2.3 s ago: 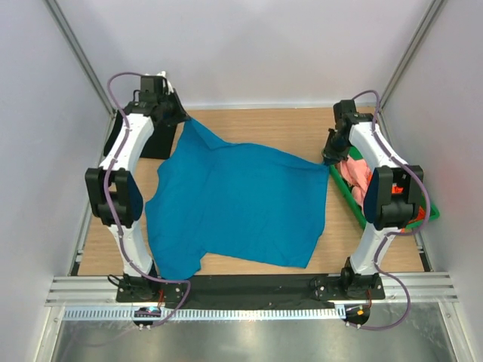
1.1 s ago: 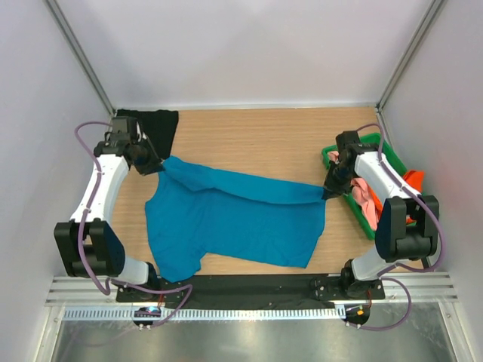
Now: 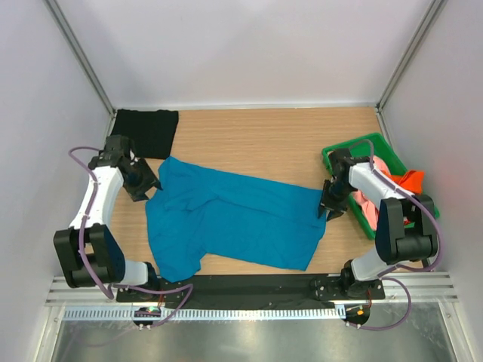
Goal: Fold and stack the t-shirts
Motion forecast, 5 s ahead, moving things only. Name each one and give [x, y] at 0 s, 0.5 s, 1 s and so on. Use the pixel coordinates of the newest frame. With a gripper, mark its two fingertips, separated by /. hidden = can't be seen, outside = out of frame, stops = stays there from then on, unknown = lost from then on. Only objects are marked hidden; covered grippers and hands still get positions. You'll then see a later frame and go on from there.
teal t-shirt: [227, 220] [227, 220] [227, 220] [224, 212] [223, 207] stops
robot's left gripper: [150, 197]/[161, 188] [167, 168]/[173, 163] [174, 173]/[180, 168] [164, 177]/[170, 171] [155, 170]/[162, 162] [165, 173]/[174, 165] [198, 194]/[210, 192] [200, 197]/[210, 198] [200, 194]/[211, 194] [200, 190]/[211, 190] [201, 188]/[212, 189]
robot's right gripper: [319, 216]/[326, 219] [308, 186]/[317, 189] [308, 188]/[314, 191] [300, 168]/[306, 170] [289, 155]/[298, 157] [294, 174]/[308, 177] [294, 211]/[307, 216] [306, 221]/[318, 228] [300, 212]/[310, 218] [295, 182]/[305, 187] [303, 213]/[310, 218]

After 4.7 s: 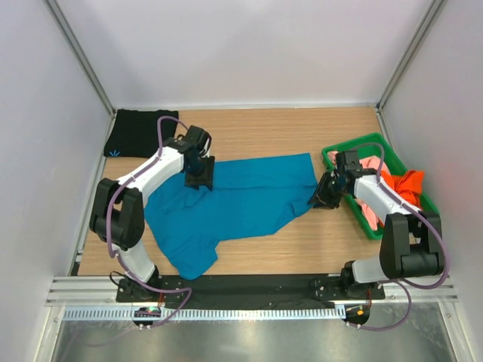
robot's left gripper: [200, 189]/[211, 189] [201, 189]/[212, 189] [199, 188]/[210, 188] [199, 188]/[210, 188] [199, 188]/[210, 188] [198, 188]/[210, 188] [198, 188]/[210, 187] [193, 193]/[204, 191] [182, 220]/[193, 213] [167, 240]/[176, 227] [160, 257]/[166, 245]
robot's right gripper: [308, 203]/[313, 206] [300, 211]/[307, 217] [295, 194]/[301, 200] [293, 199]/[301, 205] [294, 210]/[299, 214] [294, 212]/[298, 215] [298, 214]/[300, 214] [305, 216]/[306, 216] [322, 227]/[322, 227] [329, 229]/[329, 229] [328, 229]/[329, 229]

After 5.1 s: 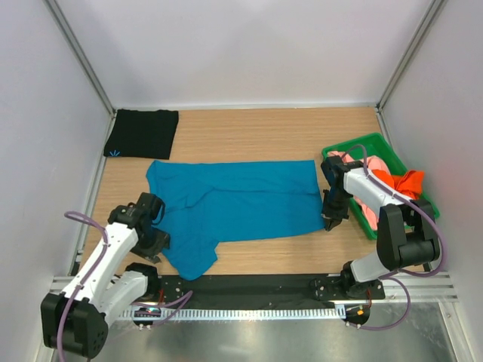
teal t-shirt: [226, 207] [226, 207] [226, 207] [226, 206] [228, 204] [232, 198] [232, 193] [232, 189] stops
robot's left gripper: [160, 260]/[166, 249] [164, 259]/[169, 250] [165, 261]/[170, 252] [166, 250]/[166, 250] [166, 227]/[166, 227] [164, 201]/[164, 201] [161, 183]/[161, 183] [167, 175]/[168, 175] [167, 173]/[167, 173] [168, 171]/[168, 171] [156, 175]/[170, 167]
robot's right gripper: [328, 229]/[328, 229] [328, 229]/[328, 229] [328, 229]/[329, 229] [329, 229]/[329, 229] [329, 227]/[330, 227] [330, 224]/[330, 224] [318, 214]/[318, 214] [320, 205]/[320, 205] [318, 200]/[318, 200] [316, 197]/[317, 198] [312, 192]/[325, 197]

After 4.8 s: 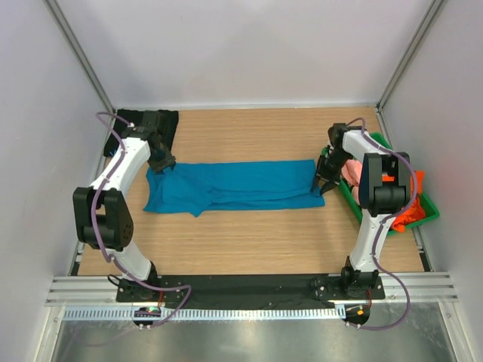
teal t-shirt: [232, 186] [232, 186] [232, 186] [232, 186] [232, 186] [232, 186] [232, 186] [232, 187] [230, 192] [228, 197] [227, 199]
robot's left gripper: [164, 172]/[171, 169] [144, 195]/[157, 184] [148, 215]/[158, 203] [147, 220]/[156, 208] [149, 219]/[152, 215] [149, 222]/[151, 218] [145, 223]/[152, 212] [148, 216]/[149, 215] [145, 215]/[145, 215] [137, 219]/[137, 219] [133, 222]/[139, 214]
robot's right gripper: [312, 191]/[320, 195] [313, 199]/[327, 205] [311, 205]/[324, 211] [311, 205]/[324, 212] [311, 205]/[325, 212] [313, 205]/[326, 211] [313, 203]/[326, 209] [310, 202]/[323, 207] [310, 203]/[321, 207] [317, 223]/[318, 223] [309, 212]/[318, 215]

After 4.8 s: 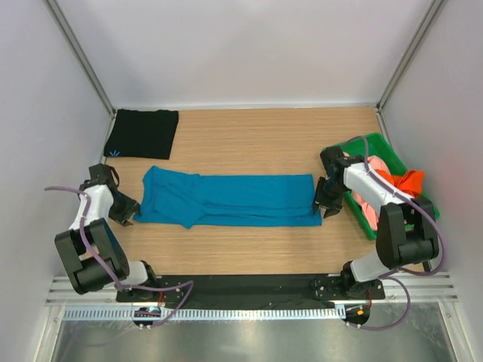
robot's left gripper: [132, 223]/[138, 215] [143, 216]/[149, 209] [147, 212]/[154, 205] [155, 212]/[164, 203] [158, 214]/[165, 207] [159, 208]/[164, 203] [168, 189]/[168, 189] [178, 178]/[178, 178] [184, 167]/[184, 167] [185, 169]/[185, 169] [178, 168]/[178, 168]
robot's right gripper: [314, 214]/[323, 217] [301, 216]/[309, 218] [296, 196]/[305, 197] [296, 187]/[308, 189] [294, 196]/[305, 198] [294, 196]/[305, 198] [294, 197]/[305, 198] [289, 196]/[300, 197] [283, 201]/[292, 202] [286, 203]/[295, 205] [294, 198]/[302, 201]

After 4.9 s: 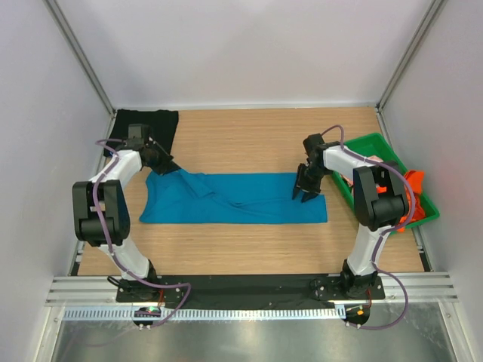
robot's left gripper: [179, 168]/[179, 168] [171, 173]/[178, 166] [150, 203]/[159, 193] [143, 218]/[152, 208] [142, 227]/[151, 216] [145, 226]/[149, 222] [146, 227]/[146, 227] [143, 232]/[144, 230] [144, 214]/[152, 201] [178, 179]/[185, 169] [181, 175]/[186, 168]
robot's right gripper: [294, 199]/[302, 201] [294, 198]/[303, 201] [306, 192]/[322, 195] [315, 194]/[329, 196] [315, 196]/[330, 197] [316, 198]/[330, 199] [321, 199]/[322, 199] [321, 200]/[326, 200] [313, 194]/[326, 195] [304, 197]/[317, 198] [303, 200]/[317, 201]

